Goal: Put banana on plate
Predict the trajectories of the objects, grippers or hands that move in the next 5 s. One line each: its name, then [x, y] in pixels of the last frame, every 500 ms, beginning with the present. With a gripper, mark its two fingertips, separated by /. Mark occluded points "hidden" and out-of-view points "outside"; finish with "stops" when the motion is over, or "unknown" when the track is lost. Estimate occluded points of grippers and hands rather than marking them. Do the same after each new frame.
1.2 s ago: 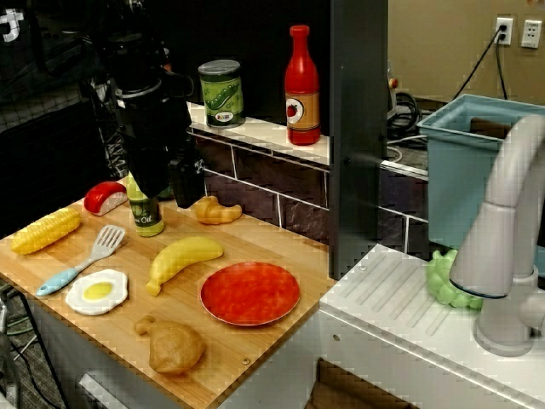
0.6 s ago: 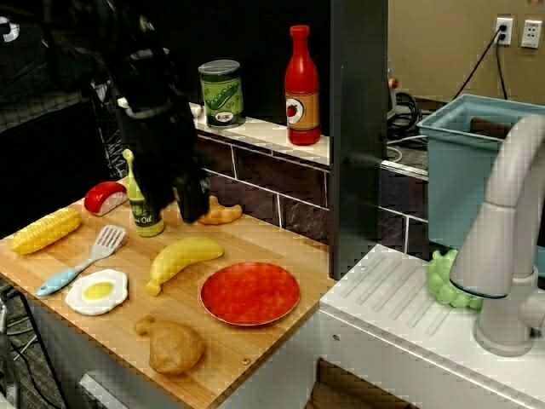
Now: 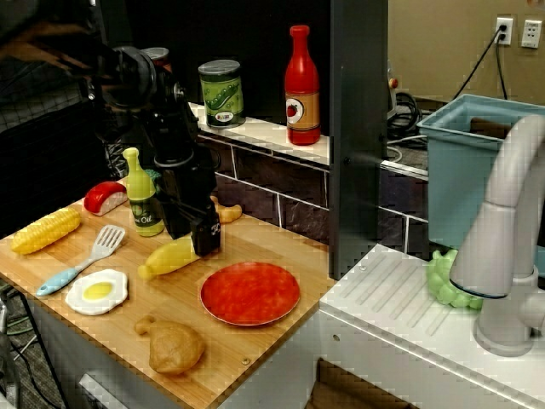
yellow toy banana: [177, 253] [181, 257] [177, 248] [172, 236] [166, 224] [178, 228] [200, 244] [223, 260] [225, 271] [225, 285] [230, 293]
black robot gripper: [207, 253]/[177, 236] [196, 255]/[174, 240] [190, 246]/[169, 232] [185, 234]/[164, 221] [179, 222]/[159, 210] [192, 227]/[170, 214] [216, 243]/[192, 229] [240, 258]/[214, 244] [242, 268]/[217, 253] [242, 284]/[218, 268] [248, 293]/[218, 277]

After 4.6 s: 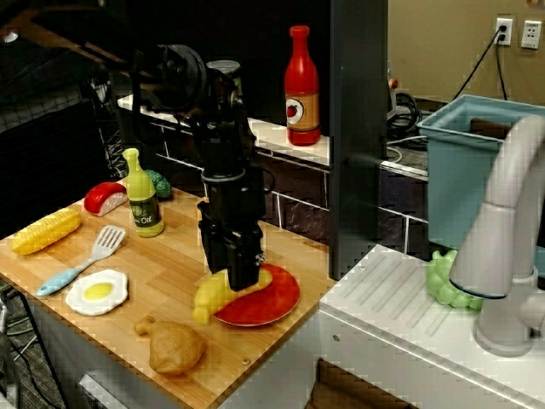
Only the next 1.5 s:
black robot gripper: [244, 287]/[219, 272] [249, 295]/[218, 278] stops

